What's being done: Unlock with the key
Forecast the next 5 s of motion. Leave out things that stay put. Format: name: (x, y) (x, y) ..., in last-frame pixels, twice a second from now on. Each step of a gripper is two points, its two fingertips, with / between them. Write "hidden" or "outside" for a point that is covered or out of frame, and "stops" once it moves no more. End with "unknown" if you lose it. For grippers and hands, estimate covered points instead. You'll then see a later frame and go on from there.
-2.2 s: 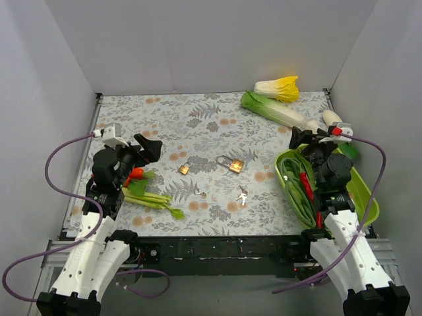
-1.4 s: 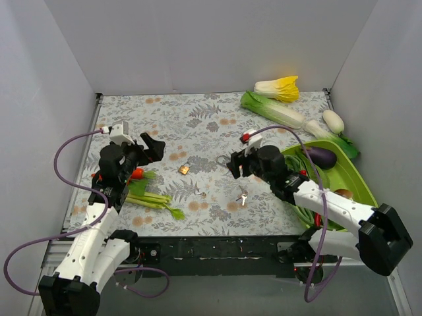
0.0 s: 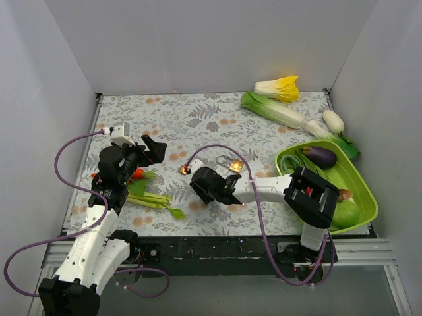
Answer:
robot's left gripper: (145, 146)/(166, 143) (145, 146)/(166, 143) (145, 146)/(166, 144) (145, 146)/(166, 144) (159, 146)/(177, 148) (189, 155)/(197, 162) (204, 155)/(212, 164) (213, 153)/(220, 161) (216, 155)/(218, 156) (216, 157)/(217, 158) (212, 158)/(220, 164)
robot's right gripper: (202, 195)/(208, 190) (202, 195)/(207, 191) (201, 194)/(203, 192) (202, 192)/(202, 192) (206, 167)/(206, 167) (208, 150)/(208, 150) (208, 149)/(208, 149) (210, 148)/(210, 148) (211, 149)/(211, 149) stops

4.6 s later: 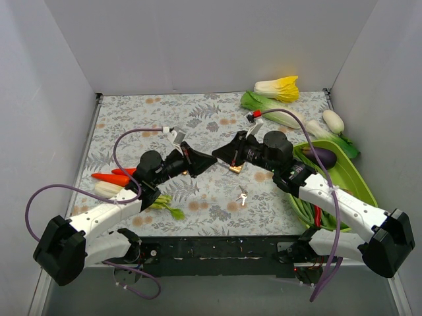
small silver key: hidden (216, 157) (217, 159) (216, 165) (213, 169) hidden hidden hidden hidden (203, 169) (204, 168)
robot's left gripper: (216, 158)/(217, 158) (211, 158)/(221, 165) (210, 165)/(216, 157) (210, 171)/(215, 160) (208, 171)/(213, 160) (210, 165)/(214, 154) (208, 165)/(212, 154) (208, 165)/(212, 154) (204, 164)/(208, 153) (205, 163)/(208, 157) (206, 162)/(206, 160)
robot's right gripper: (213, 151)/(213, 151) (215, 150)/(215, 150) (217, 153)/(217, 153) (217, 160)/(217, 160) (213, 164)/(213, 164) (208, 164)/(208, 164) (202, 161)/(202, 161) (200, 161)/(200, 161) (204, 166)/(204, 166) stops

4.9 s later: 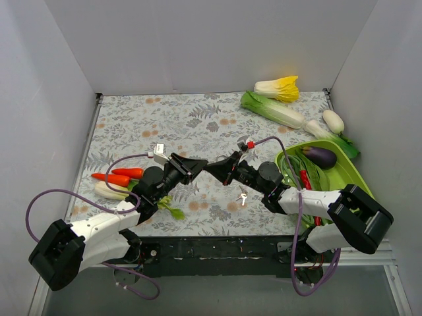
small silver key: (204, 169) (204, 166) (204, 164) (204, 161) (204, 167) hidden hidden hidden hidden hidden hidden
robot's left gripper: (206, 163)/(207, 160) (205, 162)/(205, 162) (199, 161)/(200, 160) (204, 154)/(204, 154) (207, 162)/(207, 162) (206, 163)/(206, 163) (205, 164)/(206, 164) (204, 161)/(204, 161) stops
robot's right gripper: (204, 166)/(204, 166) (204, 166)/(204, 166) (206, 172)/(213, 164) (211, 167)/(216, 160) (206, 171)/(207, 165) (200, 171)/(201, 166) (199, 168)/(199, 166) stops

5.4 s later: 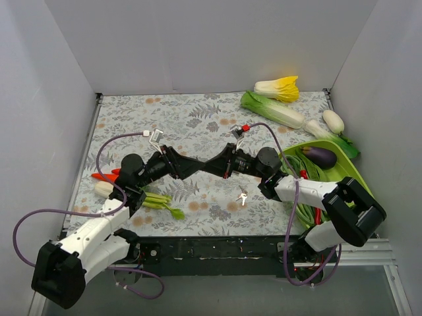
small silver key: hidden (210, 164) (224, 165) (229, 168) (228, 170) (228, 171) (230, 171) (231, 171) (228, 174) (216, 175) (203, 173)
robot's left gripper: (197, 160)/(204, 162) (184, 142)/(200, 144) (174, 158)/(195, 161) (174, 160)/(195, 167) (174, 164)/(191, 170) (177, 166)/(190, 172) (180, 167)/(190, 172) (181, 168)/(191, 172) (184, 168)/(191, 171) (188, 167)/(196, 166) (190, 168)/(196, 165)
robot's right gripper: (199, 166)/(199, 166) (207, 167)/(207, 167) (227, 168)/(227, 168) (230, 171)/(230, 171) (229, 172)/(229, 172) (230, 174)/(230, 174) (231, 173)/(231, 173) (232, 174)/(232, 174) (234, 175)/(234, 175) (216, 180)/(216, 180) (203, 176)/(203, 176)

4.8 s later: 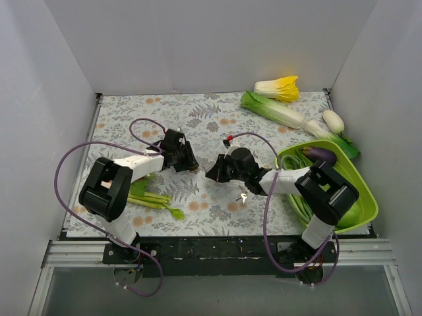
small silver key: (204, 171) (201, 176) (199, 176) (198, 175) (198, 174) (197, 173) (195, 171) (197, 168) (197, 167) stops
robot's left gripper: (190, 168)/(197, 165) (190, 166)/(196, 163) (191, 166)/(198, 163) (191, 168)/(198, 164) (192, 167)/(198, 164) (191, 166)/(197, 162) (190, 164)/(197, 161) (192, 162)/(199, 159) (192, 160)/(199, 157) stops
robot's right gripper: (206, 175)/(206, 175) (202, 181)/(202, 181) (201, 180)/(201, 180) (199, 178)/(199, 178) (200, 177)/(200, 177) (198, 176)/(198, 176) (197, 174)/(197, 174) (198, 172)/(198, 172) (198, 170)/(198, 170) stops

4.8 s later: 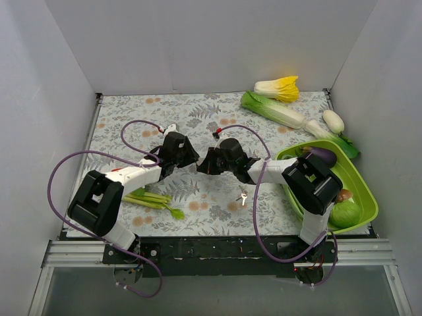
small brass padlock: (194, 159) hidden hidden hidden (198, 152) (199, 150) (198, 152) hidden hidden hidden hidden
small silver key: (196, 165) (196, 164) (196, 163) (197, 162) (201, 157) (202, 157) hidden hidden hidden hidden hidden
robot's left gripper: (191, 159)/(198, 156) (191, 158)/(198, 155) (192, 158)/(199, 155) (192, 158)/(199, 155) (197, 153)/(203, 151) (198, 152)/(205, 150) (196, 157)/(202, 155) (196, 160)/(206, 155) (193, 160)/(204, 153) (193, 158)/(203, 151) (191, 156)/(200, 149)
robot's right gripper: (198, 168)/(198, 168) (198, 167)/(198, 167) (196, 165)/(196, 165) (198, 164)/(198, 164) (201, 160)/(201, 160) (202, 159)/(202, 159) (201, 163)/(201, 163) (201, 161)/(201, 161) stops

